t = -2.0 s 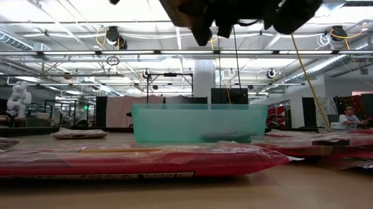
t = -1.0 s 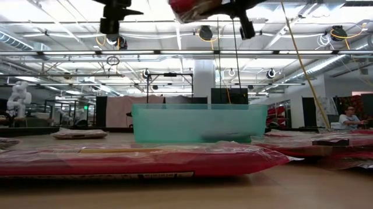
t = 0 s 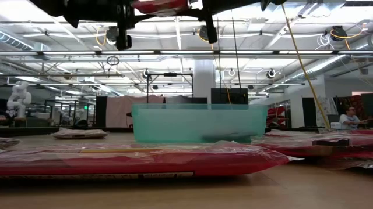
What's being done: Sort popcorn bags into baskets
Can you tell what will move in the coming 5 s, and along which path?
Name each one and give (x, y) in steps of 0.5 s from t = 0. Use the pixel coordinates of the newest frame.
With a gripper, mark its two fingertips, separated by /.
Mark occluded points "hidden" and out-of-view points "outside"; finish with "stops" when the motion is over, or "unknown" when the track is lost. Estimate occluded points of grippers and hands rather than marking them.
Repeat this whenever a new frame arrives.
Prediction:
red popcorn bag: (160, 6) (159, 13) (159, 21) (170, 39) (174, 63) (164, 84) (162, 98) (165, 107) (167, 116) (168, 125) (168, 135)
robot's left gripper: (156, 14)/(156, 9) (153, 13)/(153, 12) (155, 22)/(155, 21) (150, 42)/(153, 23) (140, 55)/(144, 42) (128, 70)/(133, 59) (124, 79)/(128, 70) (125, 93)/(130, 84) (135, 97)/(141, 89) (134, 97)/(140, 89) (134, 89)/(139, 78)
robot's right gripper: (170, 11)/(170, 13) (171, 5)/(174, 18) (176, 22)/(176, 24) (184, 41)/(185, 42) (193, 64)/(194, 65) (179, 80)/(180, 81) (174, 86)/(174, 87) (178, 92)/(179, 93) (180, 110)/(181, 111) (177, 108)/(184, 115) (179, 92)/(186, 100)

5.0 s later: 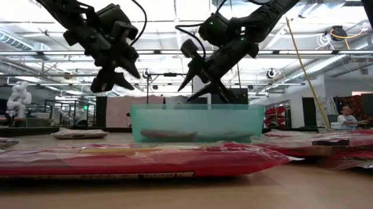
red popcorn bag: (80, 134) (80, 134) (80, 134) (80, 134) (80, 134) (80, 134) (80, 134) (82, 134) (86, 134) (91, 133) (92, 133)
robot's left gripper: (134, 89)/(139, 78) (134, 95)/(141, 88) (136, 112)/(143, 105) (142, 112)/(148, 105) (144, 110)/(151, 103) (126, 97)/(133, 91) (56, 119)/(68, 115) (31, 142)/(55, 136) (59, 143)/(79, 136) (95, 125)/(104, 119) (91, 109)/(100, 106)
robot's right gripper: (179, 92)/(186, 100) (177, 94)/(180, 97) (183, 127)/(183, 127) (191, 131)/(191, 131) (186, 135)/(186, 135) (178, 104)/(178, 104) (176, 66)/(176, 66) (175, 64)/(175, 64) (177, 66)/(177, 66) (175, 66)/(175, 66) (181, 70)/(181, 70)

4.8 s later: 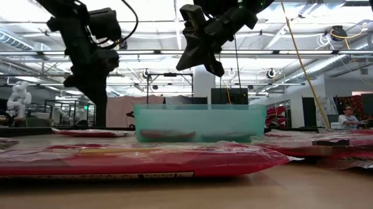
red popcorn bag: (92, 133) (92, 133) (91, 134) (90, 135) (90, 135) (91, 135) (95, 133) (105, 119) (107, 92) (116, 67) (132, 57)
robot's left gripper: (99, 105)/(105, 102) (81, 122)/(93, 121) (68, 139)/(76, 137) (85, 116)/(90, 113) (47, 125)/(62, 122) (40, 140)/(53, 140) (59, 137)/(60, 137) (70, 105)/(70, 105) (98, 65)/(98, 65) (124, 26)/(124, 26) (137, 24)/(137, 24)
robot's right gripper: (178, 68)/(178, 68) (183, 72)/(183, 72) (182, 69)/(182, 69) (180, 67)/(180, 67) (180, 64)/(180, 64) (180, 64)/(180, 64) (179, 64)/(179, 64) (163, 50)/(163, 51) (152, 31)/(157, 42) (156, 26)/(157, 36) (149, 41)/(146, 51)

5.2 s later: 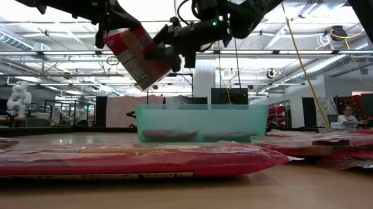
red popcorn bag: (138, 57) (140, 54) (177, 59) (213, 64) (230, 76) (235, 92) (239, 109) (241, 113) (241, 114) (241, 115) (237, 121)
robot's left gripper: (141, 24)/(141, 24) (144, 39)/(144, 38) (141, 37)/(144, 20) (126, 42)/(129, 23) (118, 44)/(120, 31) (118, 43)/(120, 31) (121, 46)/(123, 36) (122, 48)/(124, 38) (123, 50)/(126, 41) stops
robot's right gripper: (148, 48)/(146, 58) (152, 55)/(152, 58) (159, 49)/(160, 51) (207, 56)/(208, 58) (223, 72)/(224, 73) (224, 95)/(226, 96) (233, 105)/(234, 106) (231, 105)/(237, 110) (231, 106)/(238, 110) (230, 104)/(238, 109) (233, 96)/(240, 101)

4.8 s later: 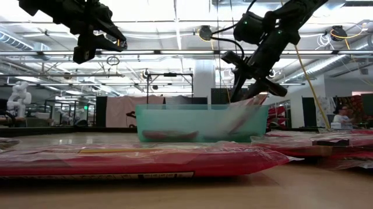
red popcorn bag: (241, 116) (231, 130) stops
red popcorn bag: (5, 143) (5, 143) (5, 143) (5, 143) (5, 143) (21, 139) (41, 136) (50, 136) (51, 136) (59, 137) (64, 138)
robot's left gripper: (123, 51)/(126, 41) (119, 55)/(123, 45) (111, 64)/(114, 55) (38, 94)/(42, 82) outside (12, 151)/(6, 152) (75, 119)/(80, 116) (33, 126)/(43, 124) (16, 115)/(27, 102) (32, 138)/(40, 136) (61, 123)/(67, 118)
robot's right gripper: (231, 99)/(238, 104) (240, 88)/(246, 93) (223, 67)/(228, 71) (212, 44)/(215, 49) (210, 35)/(213, 42) (212, 31)/(216, 38) (212, 33)/(216, 39) (212, 33)/(215, 40) (213, 36)/(216, 42) (211, 40)/(214, 46) (211, 40)/(214, 46)

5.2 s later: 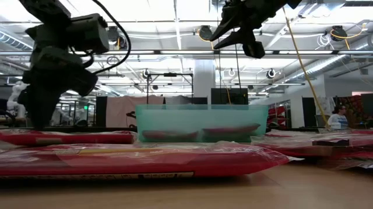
red popcorn bag: (64, 138) (64, 138) (65, 138) (91, 119) (98, 102) (108, 67) (129, 48) (155, 26) (156, 21) (161, 21) (171, 17)
robot's left gripper: (39, 130)/(46, 124) (35, 145)/(32, 141) (47, 143)/(47, 143) (68, 92)/(68, 92) (84, 69)/(84, 69) (121, 27)/(121, 27) (138, 4)/(138, 4) (148, 0)/(148, 0) outside outside outside
robot's right gripper: (211, 41)/(214, 47) (211, 42)/(214, 47) (208, 41)/(211, 47) (206, 41)/(209, 47) (199, 26)/(204, 36) (183, 14)/(192, 30) outside/(172, 16) outside/(173, 4) (194, 23)/(188, 34) (168, 22)/(155, 30) (173, 29)/(166, 33)

